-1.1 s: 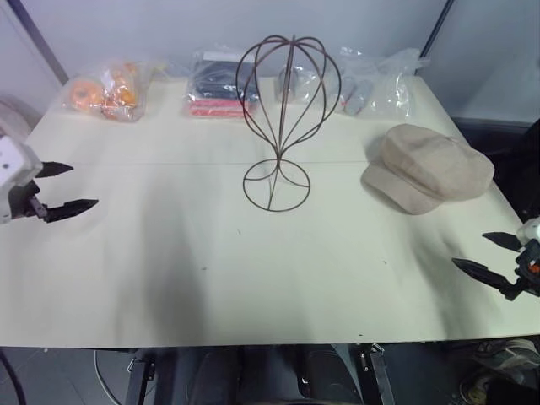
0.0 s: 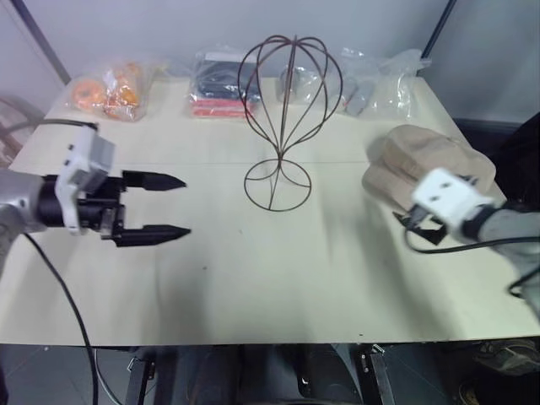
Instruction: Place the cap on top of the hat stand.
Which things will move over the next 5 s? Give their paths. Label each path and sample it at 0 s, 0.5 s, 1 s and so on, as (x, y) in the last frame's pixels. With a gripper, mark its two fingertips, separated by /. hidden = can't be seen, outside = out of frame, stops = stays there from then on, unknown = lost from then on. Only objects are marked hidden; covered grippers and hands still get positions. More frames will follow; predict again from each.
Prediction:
beige cap: (429, 167) (427, 166) (421, 143) (413, 105) (321, 30) (273, 94) (273, 96) (274, 100) (278, 103) (270, 98) (262, 94)
wire hat stand: (283, 118) (283, 118) (283, 118) (283, 118) (283, 118) (275, 120) (274, 119) (275, 119) (275, 120) (271, 117) (267, 115)
left gripper: (186, 185)/(192, 231) (221, 188)/(224, 235) (217, 175)/(225, 220) (202, 159)/(217, 202) (172, 140)/(193, 180) (169, 140)/(190, 179) (195, 144)/(210, 188) (224, 152)/(233, 201) (261, 158)/(262, 210) (266, 151)/(264, 182) (262, 144)/(256, 158)
right gripper: (430, 175)/(392, 212) (407, 174)/(386, 199) (406, 149)/(393, 167) (407, 116)/(397, 127) (353, 57)/(356, 79) (299, 132)/(310, 152) (328, 134)/(330, 163) (365, 141)/(357, 179) (389, 153)/(376, 197) (397, 140)/(384, 184) (405, 127)/(391, 172)

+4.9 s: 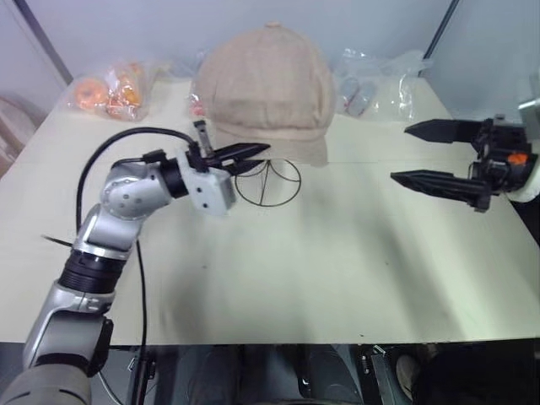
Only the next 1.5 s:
left gripper: (271, 146)/(265, 160) (223, 152)/(229, 175) (175, 161)/(195, 196) (132, 158)/(160, 193)
right gripper: (404, 130)/(390, 175) (400, 128)/(388, 170) (395, 128)/(383, 167) (393, 129)/(383, 165)

